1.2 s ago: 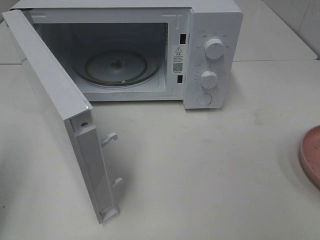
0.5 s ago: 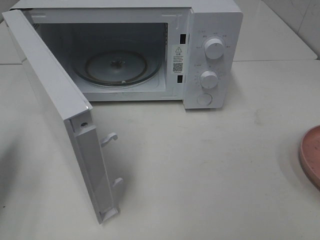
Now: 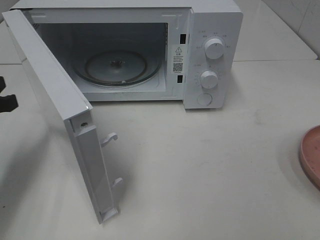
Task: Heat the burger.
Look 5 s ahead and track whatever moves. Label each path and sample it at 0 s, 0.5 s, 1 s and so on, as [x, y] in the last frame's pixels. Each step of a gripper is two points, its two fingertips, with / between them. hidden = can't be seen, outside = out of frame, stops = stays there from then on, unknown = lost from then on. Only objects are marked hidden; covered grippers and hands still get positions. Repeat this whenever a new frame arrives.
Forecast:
white microwave door: [59, 107] [87, 81] [104, 64] [103, 61] stops
black robot gripper: [4, 83]/[17, 102] [57, 67]/[68, 89] [99, 51]/[114, 73] [133, 48]/[151, 67] [150, 61]/[165, 78] [158, 81]/[167, 96] [163, 93]/[168, 107] outside outside outside outside

